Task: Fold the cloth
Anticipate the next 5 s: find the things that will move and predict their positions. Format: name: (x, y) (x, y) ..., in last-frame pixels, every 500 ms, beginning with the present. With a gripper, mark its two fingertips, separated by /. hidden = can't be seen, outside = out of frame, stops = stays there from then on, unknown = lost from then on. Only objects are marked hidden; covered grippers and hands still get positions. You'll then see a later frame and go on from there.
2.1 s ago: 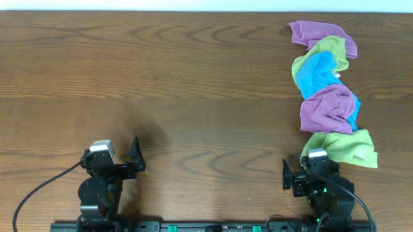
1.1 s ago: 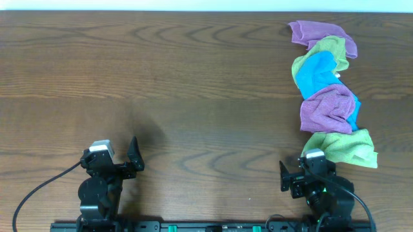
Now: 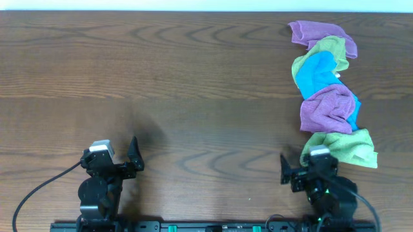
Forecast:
light green cloth: (342, 148) (342, 148) (341, 142) (339, 135) (338, 128) (257, 94) (206, 68) (197, 84) (214, 114) stops
robot's right gripper: (282, 154)/(315, 149) (314, 137)/(327, 157) (332, 144)/(336, 170) (343, 145)/(348, 160) (345, 89)/(345, 89) (258, 59)/(258, 59) (192, 39)/(192, 39) (239, 47)/(254, 56) (219, 68)/(247, 69) (262, 93)/(262, 93) (257, 103)/(269, 102)

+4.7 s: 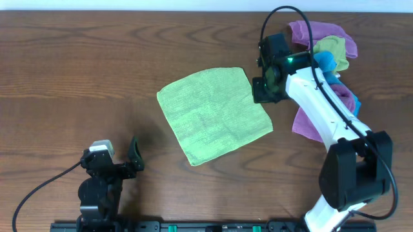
light green cloth: (214, 114) (214, 114) (214, 114) (214, 114) (214, 114) (214, 114) (214, 114) (214, 114) (214, 113) (210, 109) (206, 105)
robot's left gripper: (104, 143)/(134, 138) (103, 143)/(134, 138) (125, 138)/(149, 136) (139, 125)/(157, 125) (153, 91)/(177, 87) (177, 74)/(178, 74) (172, 88)/(173, 88) (165, 94)/(166, 94) (165, 88)/(166, 88) (150, 59)/(151, 59) (166, 56)/(167, 56)
robot's right gripper: (264, 97)/(264, 97) (255, 108)/(285, 105) (280, 147)/(318, 138) (280, 146)/(317, 136) (275, 136)/(313, 128) (273, 124)/(310, 116) (272, 118)/(310, 110) (273, 118)/(311, 110) (273, 118)/(311, 110) (266, 114)/(303, 108) (278, 108)/(293, 104)

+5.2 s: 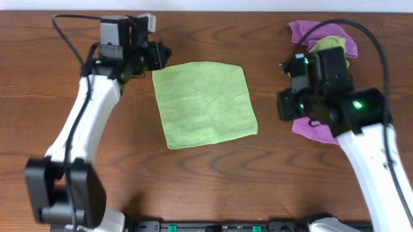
light green cloth: (205, 104) (205, 104) (205, 104) (203, 105) (198, 109) stops
robot's left gripper: (170, 55)/(170, 55) (178, 99)/(178, 99) (178, 96)/(178, 96) (175, 92)/(175, 92) (153, 86)/(154, 86) (150, 95)/(151, 95) (151, 121)/(153, 120) (149, 144)/(161, 137) (148, 146)/(161, 139) (148, 145)/(160, 139) (157, 142)/(158, 141)
robot's right gripper: (280, 99)/(280, 99) (253, 109)/(253, 109) (250, 127)/(250, 127) (248, 131)/(248, 131) (230, 148)/(230, 148) (234, 154)/(236, 154) (244, 138)/(260, 136) (249, 142)/(266, 141) (249, 146)/(265, 147) stops

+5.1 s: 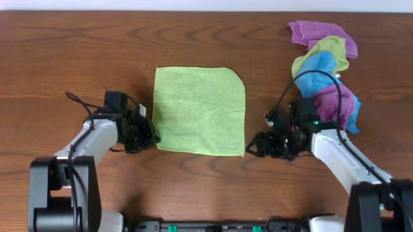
light green cloth: (199, 111) (200, 111) (201, 110) (202, 108) (203, 100) (198, 108) (192, 114) (189, 110) (190, 104) (190, 99) (190, 99)
robot's left gripper: (159, 140)/(160, 140) (167, 135)/(167, 135) (169, 133)/(170, 133) (169, 125)/(170, 125) (166, 105)/(167, 104) (161, 127)/(161, 127) (147, 133)/(148, 133) (145, 124)/(145, 124) (150, 102)/(150, 101) (147, 82)/(147, 82) (145, 89)/(145, 89)
robot's right gripper: (247, 150)/(263, 151) (236, 152)/(249, 154) (235, 152)/(240, 154) (244, 152)/(244, 152) (245, 126)/(245, 126) (239, 143)/(239, 143) (239, 150)/(239, 150) (231, 121)/(231, 121) (235, 99)/(235, 99) (230, 86)/(230, 86) (230, 89)/(230, 89)

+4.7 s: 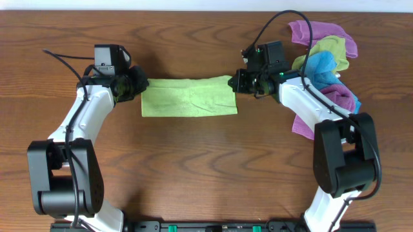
light green cloth: (190, 97) (190, 99) (190, 99) (190, 99) (190, 99) (190, 99) (191, 99) (191, 99) (195, 99) (212, 98) (222, 98)
robot's left gripper: (145, 82)/(145, 81) (145, 96)/(145, 96) (133, 104)/(155, 93) (147, 84)/(147, 84) (153, 98)/(153, 97) (154, 99)/(155, 99) (155, 100)/(156, 100) (155, 100)/(156, 100) (156, 101)/(156, 100) (159, 103)/(160, 103) (150, 61)/(151, 61)
robot's right gripper: (229, 81)/(229, 81) (231, 97)/(231, 97) (224, 96)/(237, 99) (228, 83)/(228, 83) (228, 85)/(240, 85) (245, 80)/(262, 83) (234, 92)/(245, 98) (228, 94)/(241, 99) (220, 96)/(231, 99) (231, 97)/(231, 97) (258, 85)/(258, 85)

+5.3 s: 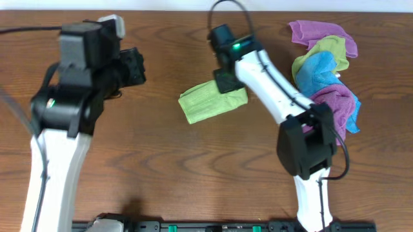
light green cloth: (214, 100) (206, 103) (199, 105) (194, 107) (194, 107) (194, 107) (194, 107) (194, 107) (195, 108) (195, 110) (196, 112)
robot's left gripper: (139, 59)/(140, 59) (132, 67)/(133, 67) (131, 71)/(131, 71) (133, 72)/(133, 72) (121, 70)/(122, 70) (127, 90)/(149, 82) (161, 97)/(181, 85) (164, 118)/(181, 106) (164, 128)/(179, 116) (169, 119)/(182, 108) (179, 119)/(180, 119)
robot's right gripper: (230, 86)/(230, 86) (211, 102)/(211, 102) (198, 109)/(198, 109) (172, 125)/(183, 116) (178, 115)/(180, 114) (220, 83)/(220, 83) (225, 77)/(225, 77) (222, 85)/(222, 85) (220, 82)/(220, 82) (213, 91)/(213, 91) (215, 97)/(215, 97)

